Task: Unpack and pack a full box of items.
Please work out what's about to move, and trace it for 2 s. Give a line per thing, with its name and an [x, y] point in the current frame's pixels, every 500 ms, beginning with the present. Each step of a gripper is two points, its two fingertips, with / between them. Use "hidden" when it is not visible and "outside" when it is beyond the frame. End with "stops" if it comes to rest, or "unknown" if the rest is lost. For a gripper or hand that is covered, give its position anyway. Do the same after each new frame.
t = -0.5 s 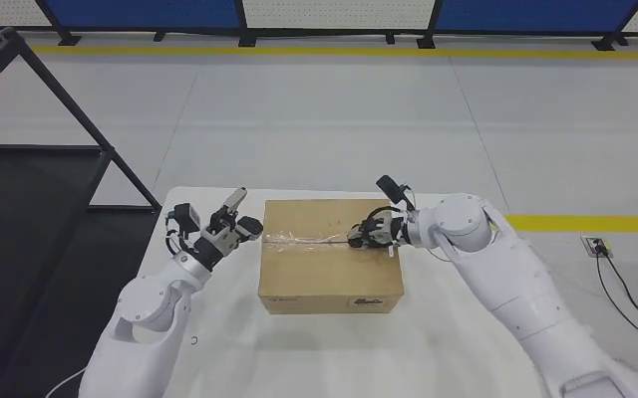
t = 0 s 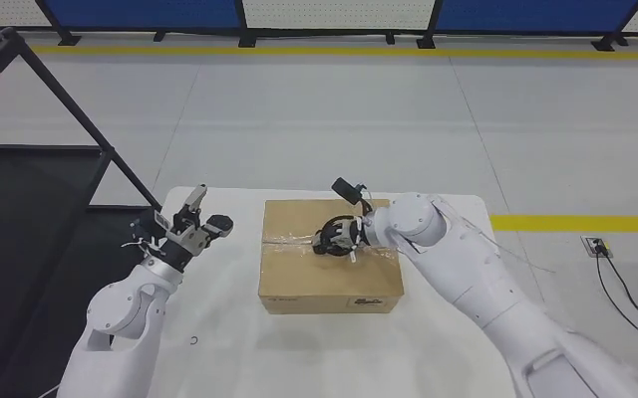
robot's left gripper: [227, 220]/[200, 184] [226, 224]/[199, 188] [236, 222]/[213, 185] [241, 220]/[221, 184] [246, 222]/[227, 185]
robot's right gripper: [312, 242]/[312, 242] [301, 237]/[301, 237] [320, 233]/[320, 233] [352, 236]/[353, 236] [396, 234]/[396, 234]

